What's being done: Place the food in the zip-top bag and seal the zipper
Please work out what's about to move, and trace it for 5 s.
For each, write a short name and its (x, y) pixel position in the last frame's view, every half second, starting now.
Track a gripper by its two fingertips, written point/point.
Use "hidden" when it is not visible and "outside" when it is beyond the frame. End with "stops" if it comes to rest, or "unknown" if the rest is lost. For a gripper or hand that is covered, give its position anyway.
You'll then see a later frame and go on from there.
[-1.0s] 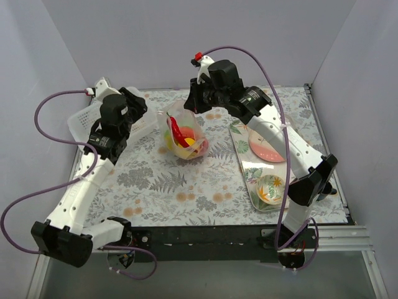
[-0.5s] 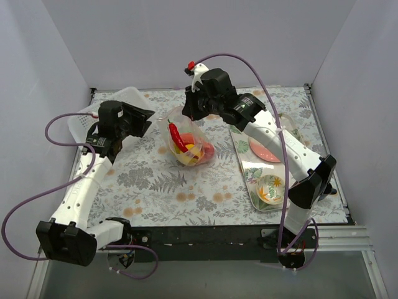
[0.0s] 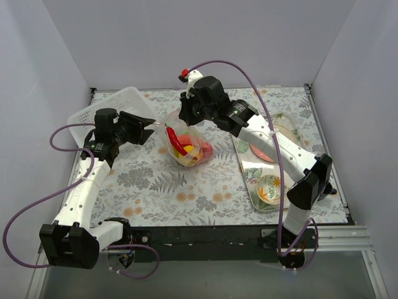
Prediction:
clear zip-top bag of toy food: (185, 140) (185, 142) (184, 142) (183, 143) (183, 144) (172, 138) stops
robot's left gripper: (153, 130)/(154, 120) (157, 133)/(158, 124) (154, 137)/(156, 124) (156, 133)/(158, 124) (157, 126)/(157, 125) (148, 107)/(148, 106) (147, 111)/(147, 110) stops
robot's right gripper: (180, 115)/(180, 115) (178, 118)/(178, 118) (177, 118)/(177, 118) (175, 120)/(175, 120) (177, 123)/(177, 123) (163, 134)/(170, 124) (151, 132)/(155, 123) (150, 134)/(153, 124) (147, 127)/(151, 116) (145, 126)/(148, 116) (144, 121)/(147, 113)

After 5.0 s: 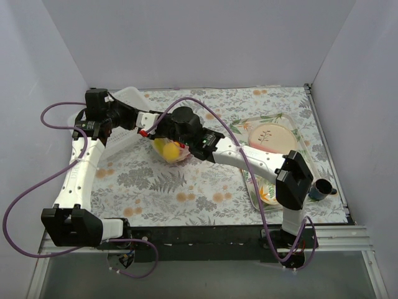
clear zip-top bag of toy food: (170, 140) (170, 140) (171, 140) (175, 139) (181, 138) (183, 137) (183, 136) (185, 137) (183, 137) (166, 162) (164, 167)
robot's left gripper: (149, 114)/(149, 113) (148, 114)/(148, 112) (149, 114)/(150, 113) (151, 114)/(152, 113) (153, 110)/(153, 109) (154, 109)/(155, 108) (156, 107)/(156, 105) (158, 108)/(159, 107) (153, 109)/(155, 106) (142, 118)/(155, 101) (137, 140)/(156, 130)
robot's right gripper: (144, 121)/(146, 113) (145, 117)/(146, 113) (149, 118)/(149, 116) (160, 120)/(160, 118) (175, 125)/(176, 123) (192, 135)/(193, 133) (202, 140)/(203, 138) (205, 144)/(207, 142) (210, 154)/(217, 143) (193, 150)/(210, 133) (217, 144)/(236, 138)

